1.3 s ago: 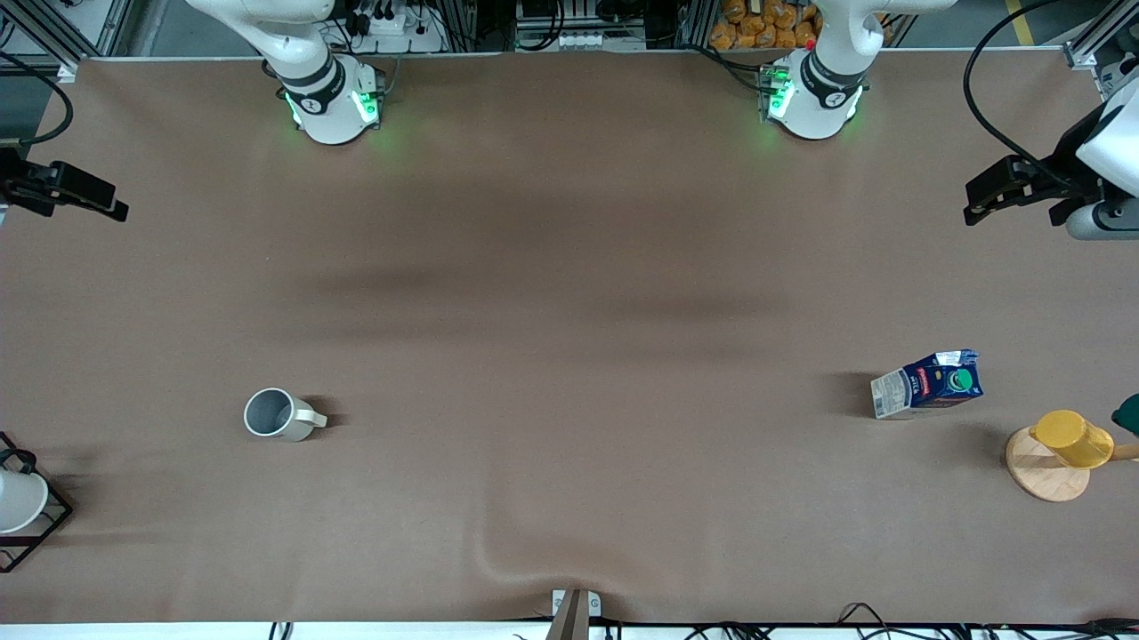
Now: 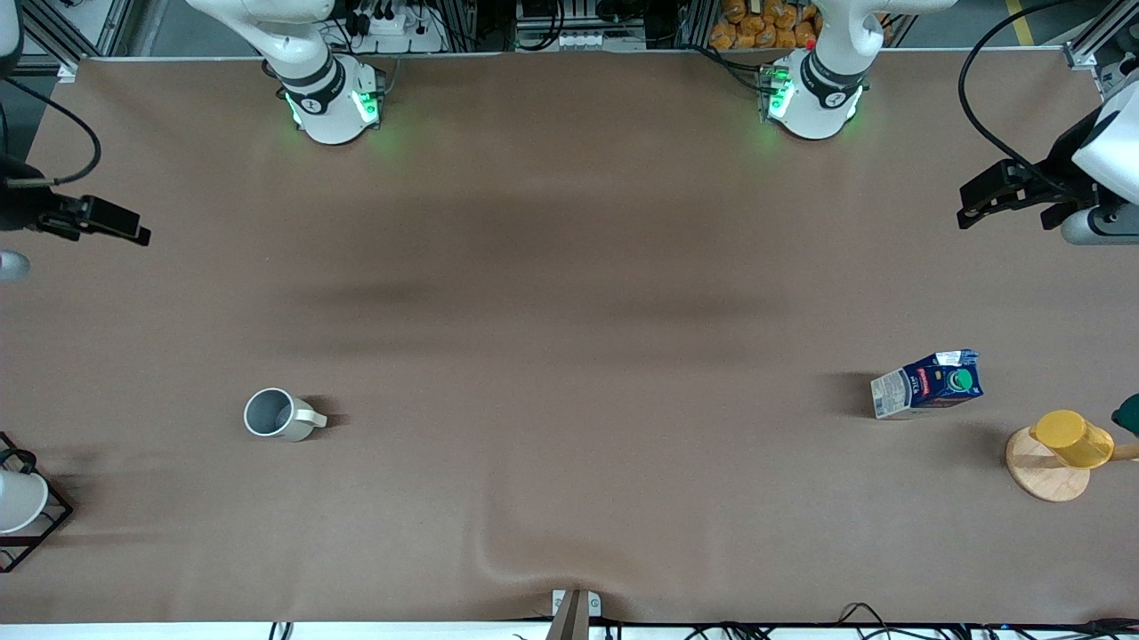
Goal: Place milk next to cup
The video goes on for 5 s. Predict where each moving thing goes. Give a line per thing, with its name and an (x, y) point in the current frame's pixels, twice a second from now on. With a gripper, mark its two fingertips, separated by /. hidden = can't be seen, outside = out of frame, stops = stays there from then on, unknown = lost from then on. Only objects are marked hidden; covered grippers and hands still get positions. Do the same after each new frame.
grey cup: (279, 416) (279, 416) (279, 416) (279, 416) (279, 416) (279, 416) (278, 417) (274, 420) (255, 416) (234, 409) (232, 404)
robot's left gripper: (962, 224)/(1038, 223) (962, 227)/(1039, 227) (995, 274)/(1068, 267) (995, 336)/(1061, 326) (993, 363)/(1053, 351) (951, 368)/(1007, 358) (945, 368)/(1000, 359) (946, 372)/(1001, 361) (944, 374)/(997, 364) (938, 373)/(990, 363) (925, 376)/(976, 367)
robot's right gripper: (83, 235)/(147, 240) (95, 243)/(157, 246) (101, 259)/(162, 263) (149, 341)/(204, 346) (176, 389)/(227, 394) (198, 418)/(246, 423) (225, 416)/(268, 421) (250, 418)/(262, 420) (238, 416)/(240, 417) (205, 409)/(208, 409) (204, 413)/(207, 412)

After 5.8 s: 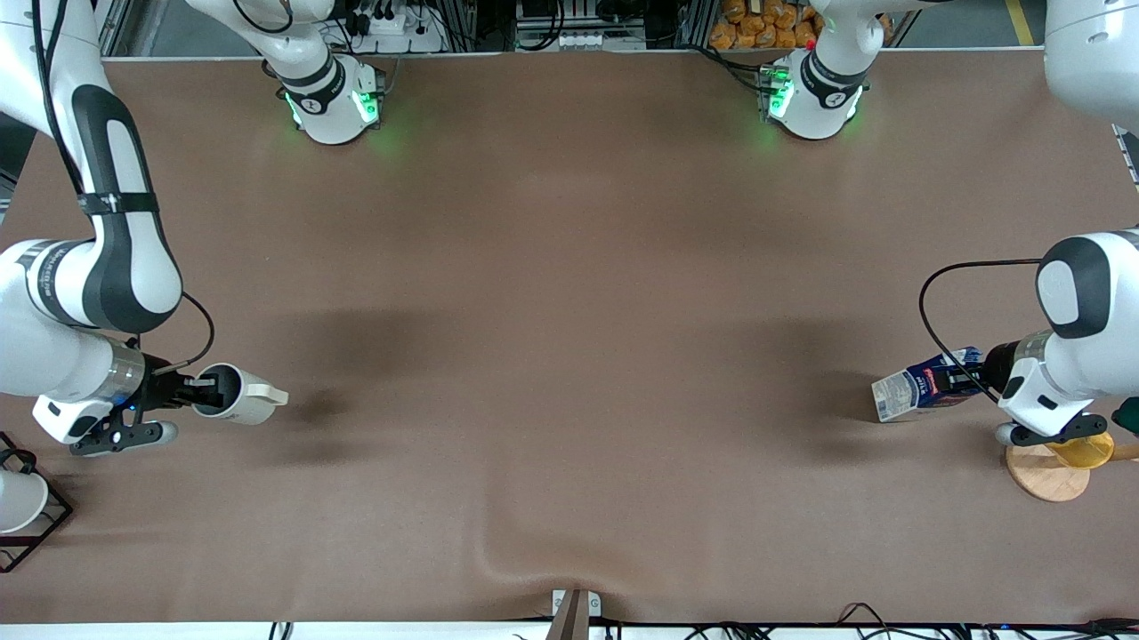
grey cup: (240, 395) (245, 394) (249, 393) (369, 399) (491, 406) (541, 402) (569, 391) (578, 368) stops
blue and white milk carton: (927, 384) (913, 366) (899, 349) (884, 341) (869, 334) (865, 332) (863, 331) (861, 331) (846, 324) (783, 298) (719, 273)
robot's left gripper: (939, 382)/(963, 377) (934, 362)/(960, 357) (909, 344)/(936, 338) (872, 330)/(900, 322) (873, 328)/(901, 320) (870, 327)/(899, 320) (870, 326)/(898, 319) (868, 326)/(897, 319) (867, 326)/(895, 319) (826, 314)/(855, 308) (754, 275)/(783, 269)
robot's right gripper: (215, 401)/(217, 401) (216, 400)/(218, 400) (226, 399)/(228, 399) (369, 394)/(371, 394) (483, 402)/(485, 403) (539, 375)/(540, 377) (562, 379)/(563, 380) (569, 348)/(571, 352) (550, 331)/(565, 360) (506, 312)/(526, 365) (392, 330)/(416, 382)

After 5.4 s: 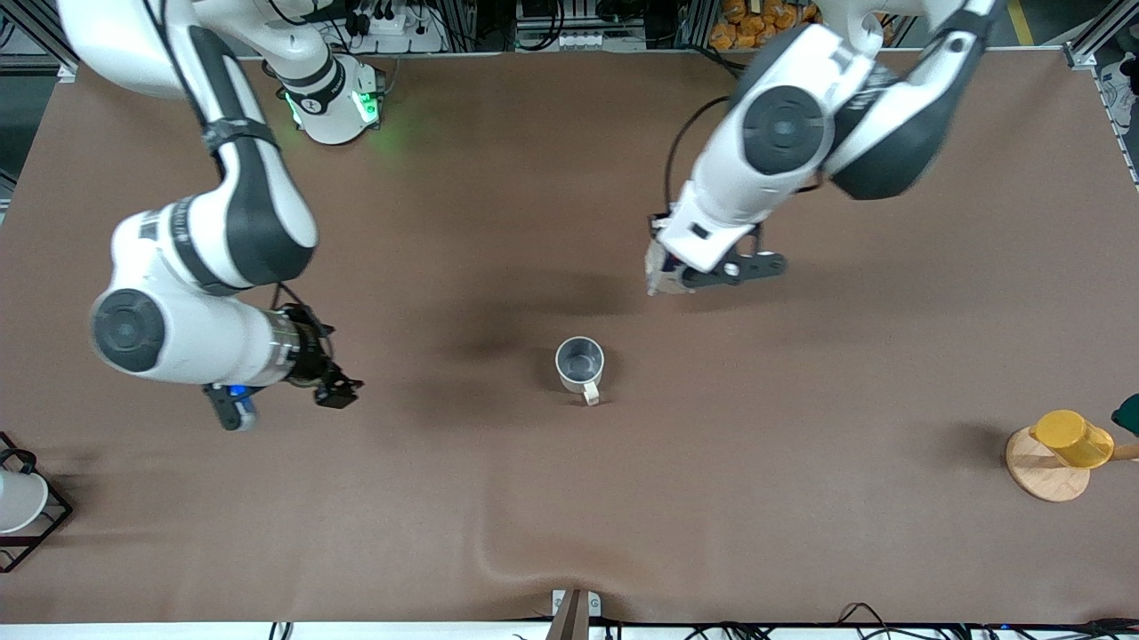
blue and white milk carton: (675, 254) (607, 267) (593, 290) (593, 303) (586, 310) (579, 314) stops
robot's left gripper: (671, 240)/(699, 236) (596, 253)/(622, 249) (585, 270)/(611, 266) (583, 287)/(609, 284) (577, 292)/(603, 290) (572, 298)/(598, 296) (564, 299)/(606, 295) (556, 305)/(609, 300) (586, 310)/(643, 300) (725, 329)/(786, 310) (836, 340)/(896, 313)
robot's right gripper: (328, 333)/(354, 383) (223, 317)/(256, 360) (139, 287)/(191, 311) (80, 240)/(157, 241) (80, 231)/(159, 224) (91, 226)/(167, 216) (88, 223)/(161, 221) (90, 223)/(163, 221) (88, 221)/(158, 222) (85, 221)/(154, 223) (95, 218)/(162, 221)

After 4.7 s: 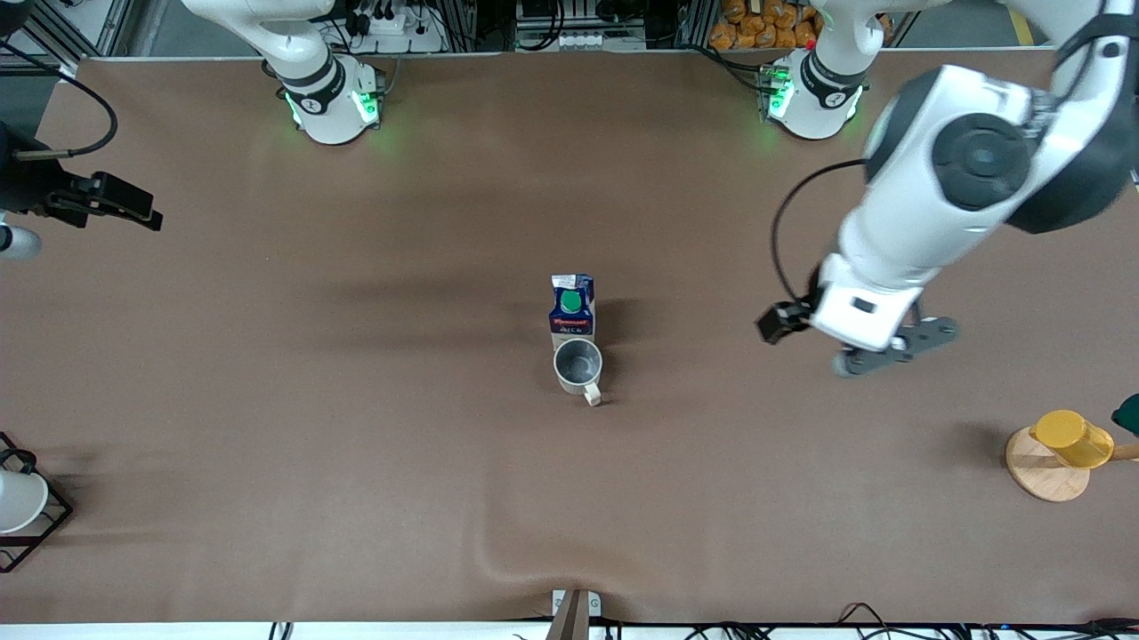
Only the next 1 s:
robot's left gripper: (775, 339)/(836, 317) (875, 335)/(938, 310) (998, 294)/(1070, 288)

